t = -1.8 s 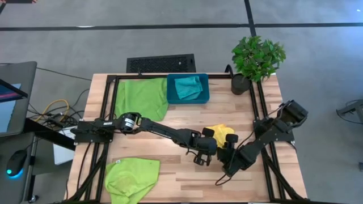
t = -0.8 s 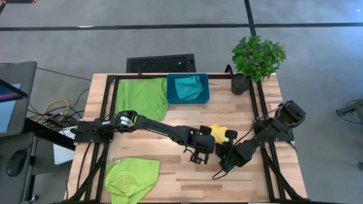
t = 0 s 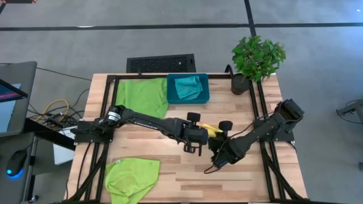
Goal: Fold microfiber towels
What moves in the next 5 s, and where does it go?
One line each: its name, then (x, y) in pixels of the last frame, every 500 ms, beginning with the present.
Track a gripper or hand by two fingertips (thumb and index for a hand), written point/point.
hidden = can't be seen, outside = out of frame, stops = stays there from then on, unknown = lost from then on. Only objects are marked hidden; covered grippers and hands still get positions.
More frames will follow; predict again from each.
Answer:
yellow microfiber towel: (210, 133) (200, 123) (190, 113) (189, 100) (188, 96) (188, 94) (187, 91) (187, 90) (188, 89) (188, 86) (190, 85)
robot's left gripper: (197, 131)/(197, 132) (189, 124)/(189, 124) (178, 107)/(178, 107) (177, 90)/(177, 90) (175, 84)/(175, 84) (175, 81)/(175, 81) (174, 78)/(174, 78) (177, 79)/(177, 79) (174, 78)/(174, 79) (175, 78)/(178, 82) (183, 80)/(185, 85)
robot's right gripper: (216, 134)/(216, 133) (211, 124)/(211, 124) (198, 108)/(198, 108) (197, 92)/(197, 92) (195, 89)/(195, 88) (194, 84)/(194, 83) (193, 82)/(193, 82) (196, 81)/(196, 81) (196, 81)/(197, 79) (195, 82)/(197, 75) (197, 81)/(201, 73)

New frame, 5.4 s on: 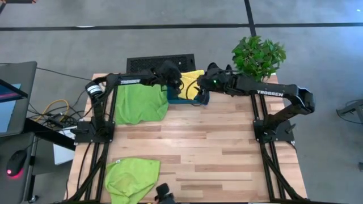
green microfiber towel: (141, 101) (141, 101) (141, 101) (141, 101) (141, 101) (141, 101) (141, 101) (143, 104) (145, 110) (145, 116) (145, 118)
robot's left gripper: (178, 81)/(181, 85) (159, 93)/(161, 99) (139, 111)/(142, 115) (129, 119)/(132, 123) (126, 119)/(130, 123) (124, 119)/(127, 123) (123, 122)/(125, 125) (135, 126)/(135, 127) (140, 141)/(140, 141) (136, 145)/(136, 145) (134, 149)/(134, 149)
robot's right gripper: (195, 87)/(198, 79) (196, 99)/(198, 89) (196, 109)/(197, 99) (195, 114)/(195, 103) (195, 112)/(195, 102) (195, 112)/(195, 102) (195, 112)/(195, 102) (196, 113)/(196, 103) (192, 121)/(190, 111) (180, 127)/(177, 119) (171, 128)/(168, 120)

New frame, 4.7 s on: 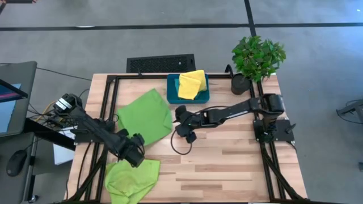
robot's right gripper: (176, 130)/(173, 122) (168, 128)/(164, 120) (167, 127)/(163, 119) (166, 127)/(162, 119) (169, 125)/(166, 118) (169, 124)/(165, 117) (169, 128)/(166, 121) (169, 125)/(167, 123) (168, 124)/(167, 122) (170, 126)/(169, 123) (170, 125)/(170, 124)

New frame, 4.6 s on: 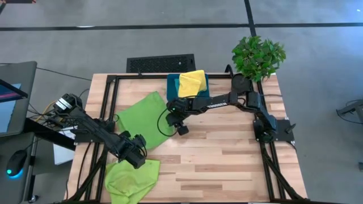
green microfiber towel: (146, 121) (145, 120) (143, 119) (142, 118) (146, 123) (149, 128) (149, 128) (146, 123) (149, 121) (158, 121) (172, 133)
robot's left gripper: (137, 151)/(137, 151) (137, 151)/(137, 151) (134, 152)/(134, 152) (125, 142)/(125, 142) (141, 146)/(141, 146) (147, 166)/(147, 166) (138, 152)/(138, 152) (127, 144)/(127, 144) (131, 140)/(131, 140) (137, 133)/(137, 133) (145, 155)/(145, 155)
robot's right gripper: (170, 126)/(168, 123) (170, 125)/(170, 124) (170, 123)/(170, 123) (161, 116)/(161, 116) (170, 121)/(170, 121) (179, 132)/(179, 132) (172, 122)/(172, 122) (171, 110)/(171, 110) (176, 105)/(176, 105) (191, 113)/(191, 113) (203, 126)/(203, 126)

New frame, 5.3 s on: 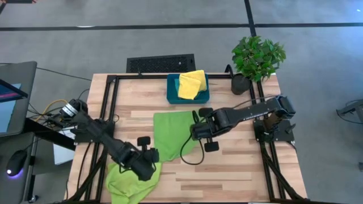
green microfiber towel: (175, 135) (175, 135) (175, 135) (175, 135) (175, 135) (175, 135) (175, 134) (178, 129) (182, 129) (186, 130) (187, 127)
hand on the left: outside outside outside outside outside (324, 55)/(320, 58) (339, 102)/(334, 106) (358, 177)/(354, 179) outside outside outside
robot's left gripper: (154, 158)/(154, 158) (158, 162)/(158, 162) (162, 162)/(162, 164) (161, 159)/(161, 164) (164, 157)/(164, 162) (163, 154)/(164, 158) (159, 152)/(159, 152) (157, 137)/(157, 137) (155, 137)/(155, 137) (161, 138)/(161, 138) (160, 125)/(160, 125)
robot's right gripper: (204, 131)/(203, 131) (204, 132)/(204, 132) (202, 133)/(202, 133) (203, 133)/(203, 132) (203, 133)/(203, 132) (203, 133)/(203, 132) (203, 132)/(203, 131) (205, 128)/(205, 127) (213, 139)/(213, 139) (215, 137)/(215, 136) (212, 124)/(212, 123)

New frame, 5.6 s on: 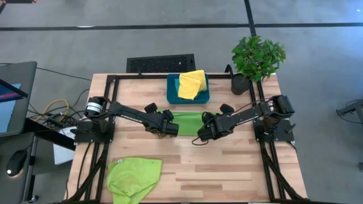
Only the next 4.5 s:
robot's left gripper: (159, 116)/(160, 116) (161, 112)/(163, 115) (160, 122)/(163, 127) (153, 130)/(155, 134) (157, 131)/(158, 135) (160, 133)/(161, 137) (161, 132)/(162, 136) (162, 128)/(162, 132) (162, 128)/(162, 132) (163, 128)/(163, 128)
robot's right gripper: (217, 116)/(218, 116) (217, 117)/(219, 113) (215, 123)/(219, 115) (206, 134)/(210, 126) (204, 147)/(207, 137) (206, 151)/(208, 141) (206, 151)/(208, 141) (206, 151)/(208, 141) (207, 151)/(208, 141) (211, 146)/(213, 137)

